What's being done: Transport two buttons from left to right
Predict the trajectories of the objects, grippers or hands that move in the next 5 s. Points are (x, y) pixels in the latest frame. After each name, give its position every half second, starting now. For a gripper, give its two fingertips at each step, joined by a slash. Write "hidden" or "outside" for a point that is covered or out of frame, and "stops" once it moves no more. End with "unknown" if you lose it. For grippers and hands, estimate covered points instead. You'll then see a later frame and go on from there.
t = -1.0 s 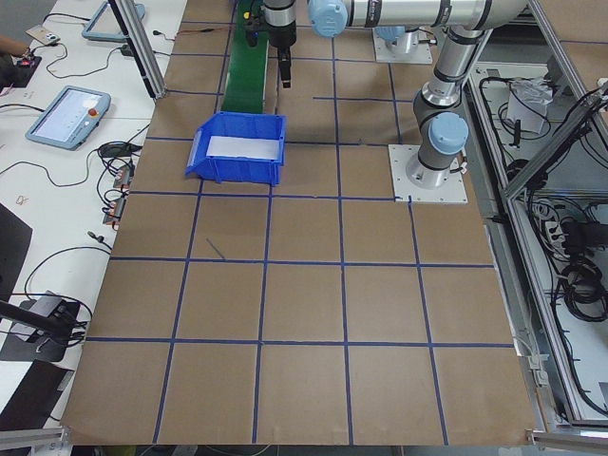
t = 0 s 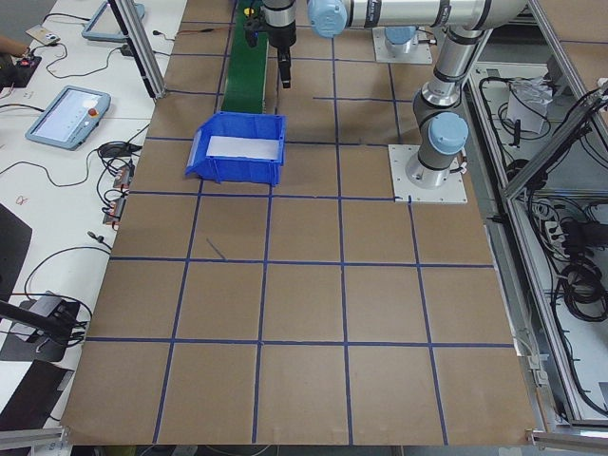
robot's right gripper: outside outside outside (259, 4)/(240, 3) (253, 9)/(234, 8) (253, 12)/(234, 12) (254, 14)/(237, 14) (250, 12)/(243, 12) outside outside outside

